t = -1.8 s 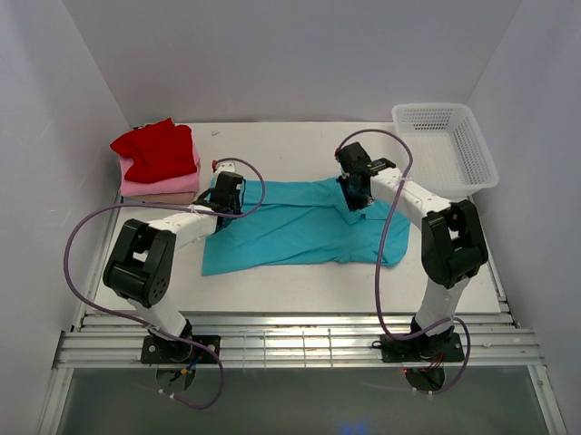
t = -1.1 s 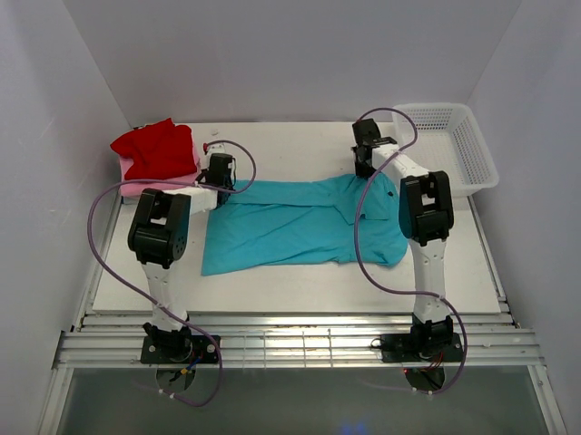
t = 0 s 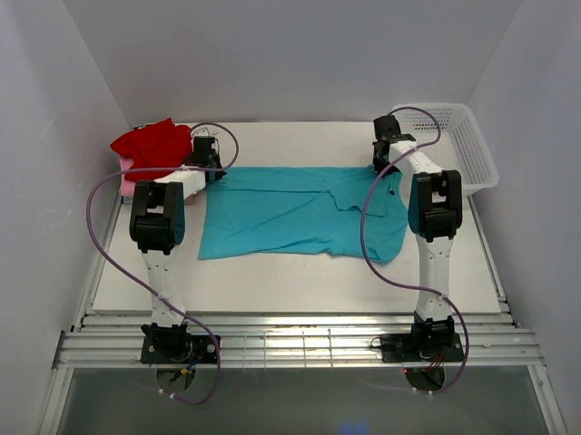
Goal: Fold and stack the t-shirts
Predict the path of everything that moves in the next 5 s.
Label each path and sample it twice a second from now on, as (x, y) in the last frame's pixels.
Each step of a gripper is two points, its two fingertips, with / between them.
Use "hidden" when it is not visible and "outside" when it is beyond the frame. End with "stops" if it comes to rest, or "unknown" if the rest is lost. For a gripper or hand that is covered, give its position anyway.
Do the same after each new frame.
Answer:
robot's left gripper: (216, 175)/(216, 175) (222, 172)/(222, 172) (231, 164)/(236, 163) (213, 238)/(218, 237) (207, 245)/(212, 244) (201, 247)/(208, 245) (201, 250)/(208, 248) (206, 248)/(206, 248) (207, 236)/(207, 236) (202, 215)/(202, 215) (211, 216)/(211, 216)
robot's right gripper: (384, 176)/(384, 176) (387, 178)/(389, 178) (385, 185)/(392, 184) (373, 241)/(380, 240) (370, 254)/(377, 253) (367, 257)/(374, 255) (368, 260)/(376, 259) (373, 264)/(373, 264) (378, 245)/(379, 245) (387, 211)/(387, 211) (376, 227)/(380, 227)

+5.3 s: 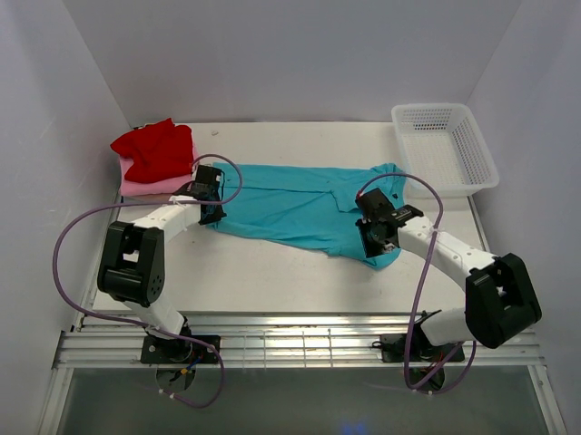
teal t-shirt: (312, 209) (312, 209) (312, 209) (312, 209) (310, 203) (309, 198) (309, 196) stops
robot's left gripper: (213, 219)/(213, 219) (214, 220)/(214, 220) (214, 220)/(214, 220) (214, 221)/(214, 221) (214, 219)/(214, 219) (214, 205)/(214, 205) (216, 203)/(216, 203) (213, 198)/(213, 198) (213, 189)/(213, 189) (212, 188)/(216, 187) (220, 165)/(225, 164)
robot's right gripper: (370, 255)/(376, 253) (369, 265)/(375, 264) (365, 266)/(371, 265) (371, 263)/(371, 263) (367, 226)/(368, 226) (376, 204)/(376, 204) (380, 199)/(380, 199) (383, 198)/(384, 198) (384, 194)/(384, 194) (382, 196)/(384, 196) (390, 180)/(396, 180)

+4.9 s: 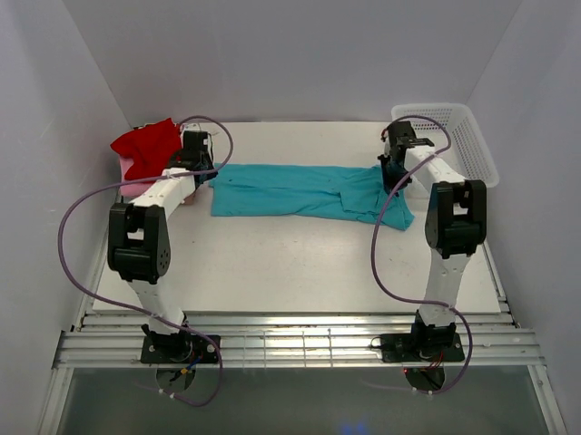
robot's left gripper: (202, 175)/(209, 173) (255, 200)/(255, 200) (256, 209)/(256, 209) (249, 211)/(249, 211) (244, 212)/(244, 212) (265, 208)/(271, 207) (322, 196)/(327, 197) (331, 209)/(337, 209) (334, 210)/(339, 211) stops
robot's right gripper: (387, 191)/(392, 190) (382, 200)/(388, 199) (377, 209)/(383, 209) (380, 210)/(380, 210) (375, 168)/(375, 168) (375, 206)/(382, 205) (380, 209)/(386, 209) (386, 211)/(392, 211) (387, 215)/(393, 215) (387, 210)/(394, 210) (385, 207)/(390, 207)

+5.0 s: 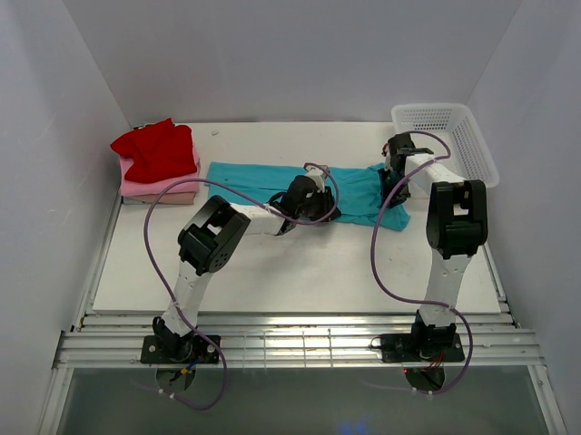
robot's left gripper: (336, 214)/(341, 214) (339, 213)/(339, 213) (339, 210)/(343, 211) (338, 213)/(344, 214) (342, 213)/(343, 213) (341, 211)/(341, 211) (346, 189)/(346, 189) (339, 180)/(339, 180) (329, 172)/(346, 174) (283, 161)/(286, 161) (256, 193)/(256, 193)
robot's right gripper: (385, 207)/(390, 207) (387, 207)/(387, 207) (387, 207)/(387, 207) (386, 207)/(386, 207) (386, 207)/(386, 207) (386, 204)/(386, 204) (385, 181)/(385, 181) (385, 174)/(385, 174) (387, 171)/(392, 171) (396, 160)/(397, 160) (382, 204)/(382, 204)

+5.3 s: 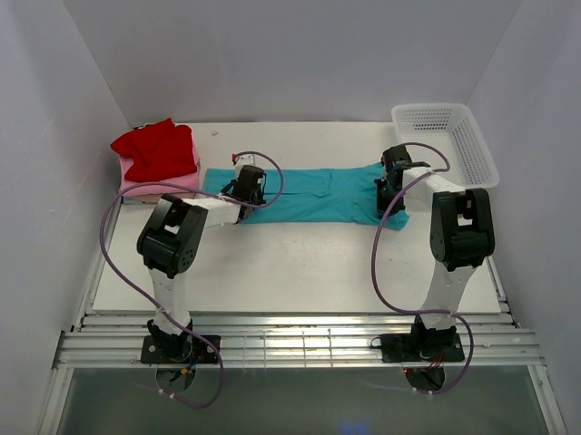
teal t-shirt: (307, 196) (302, 207) (306, 226) (310, 240) (310, 240) (310, 240) (310, 239) (307, 229) (303, 217) (299, 210) (296, 210)
robot's left gripper: (254, 199)/(254, 199) (258, 229)/(258, 229) (281, 276)/(281, 276) (318, 283)/(318, 283) (324, 261)/(331, 262) (297, 201)/(297, 201) (309, 206)/(309, 206) (304, 193)/(304, 193) (301, 175)/(301, 175) (277, 177)/(294, 179) (268, 224)/(290, 225)
robot's right gripper: (381, 217)/(381, 217) (381, 203)/(381, 203) (370, 182)/(370, 182) (335, 170)/(335, 170) (314, 164)/(315, 164) (348, 124)/(349, 124) (348, 215)/(348, 215) (338, 242)/(341, 241) (343, 275)/(353, 273) (341, 281)/(350, 279) (339, 281)/(349, 278)

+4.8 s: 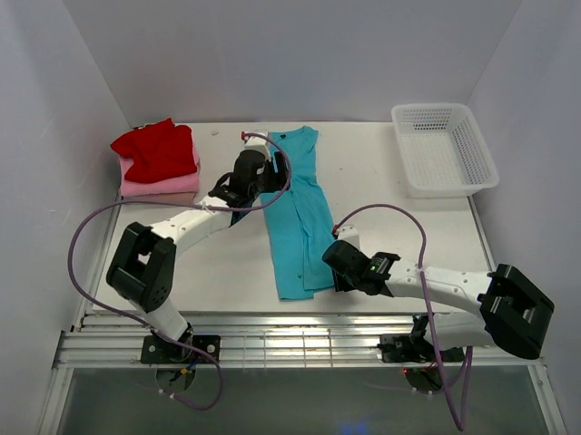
teal t-shirt: (296, 210) (296, 210) (296, 210) (296, 210) (296, 210) (297, 213) (298, 215) (297, 208) (297, 198) (297, 194) (297, 190)
robot's left gripper: (268, 176)/(290, 176) (270, 257)/(292, 257) (272, 281)/(294, 279) (276, 295)/(298, 293) (285, 296)/(286, 296) (283, 301)/(283, 301) (276, 287)/(276, 287) (285, 267)/(285, 267) (279, 236)/(279, 236) (278, 224)/(278, 224) (276, 206)/(276, 206)
robot's right gripper: (337, 280)/(347, 278) (340, 277)/(351, 274) (343, 277)/(354, 275) (341, 274)/(352, 272) (343, 273)/(344, 273) (343, 289)/(344, 289) (334, 281)/(334, 281) (330, 255)/(330, 255) (328, 228)/(329, 228) (323, 202)/(323, 202) (321, 190)/(322, 190)

